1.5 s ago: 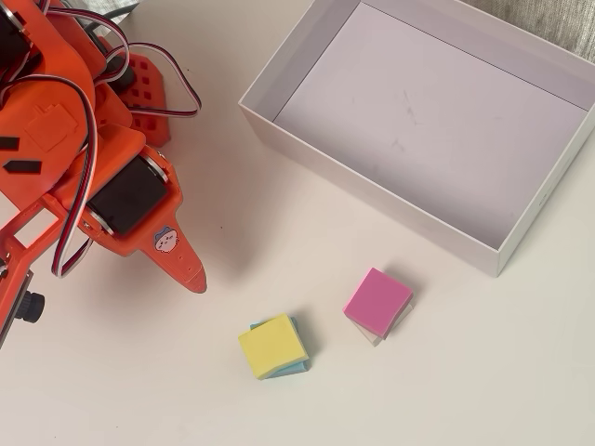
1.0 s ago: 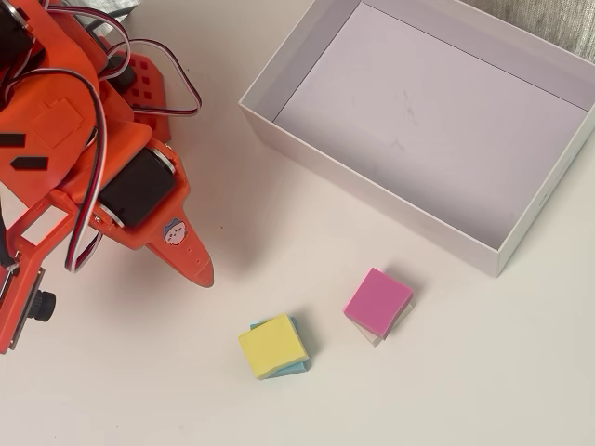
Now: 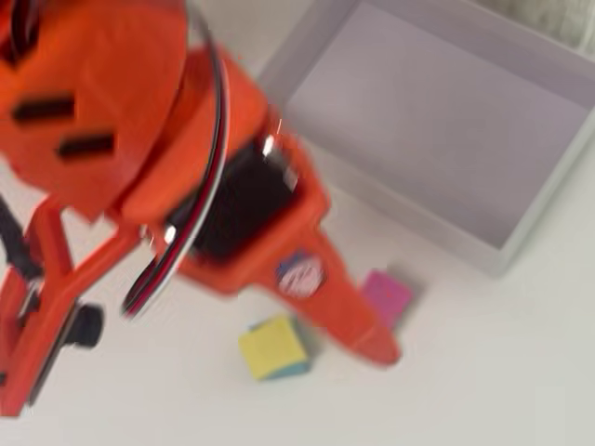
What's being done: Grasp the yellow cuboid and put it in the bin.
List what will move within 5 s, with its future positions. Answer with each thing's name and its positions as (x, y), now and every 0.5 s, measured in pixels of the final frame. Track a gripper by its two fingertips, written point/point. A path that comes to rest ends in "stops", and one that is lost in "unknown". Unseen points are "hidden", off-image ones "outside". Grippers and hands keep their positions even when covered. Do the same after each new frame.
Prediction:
yellow cuboid: (273, 346) (273, 346) (273, 346) (273, 346) (273, 346) (273, 346) (273, 346) (273, 346) (274, 346) (275, 347) (319, 285)
orange gripper: (395, 360)/(370, 344) (338, 368)/(317, 348) (282, 376)/(263, 351) (289, 382)/(260, 340) (284, 390)/(258, 333) (281, 389)/(259, 328) (281, 387)/(261, 326) (280, 385)/(262, 325) (280, 384)/(262, 326) (279, 385)/(261, 327) (330, 306)/(297, 272)

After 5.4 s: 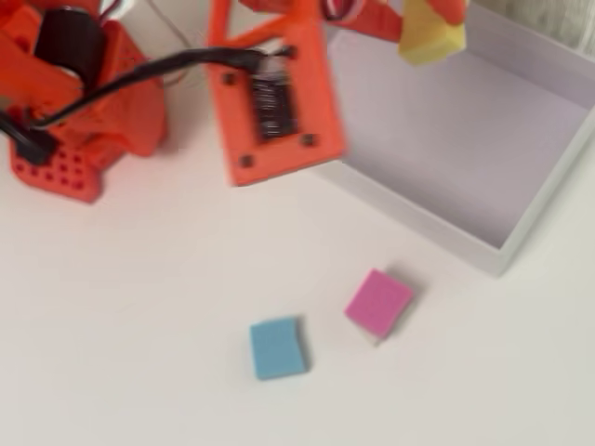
yellow cuboid: (432, 26) (385, 85) (461, 104) (506, 116) stops
orange gripper: (458, 19)/(405, 33) (416, 79)/(363, 82) (250, 176)/(221, 170) (182, 253)/(168, 243) (227, 279)/(216, 270) (222, 270)/(215, 264) stops

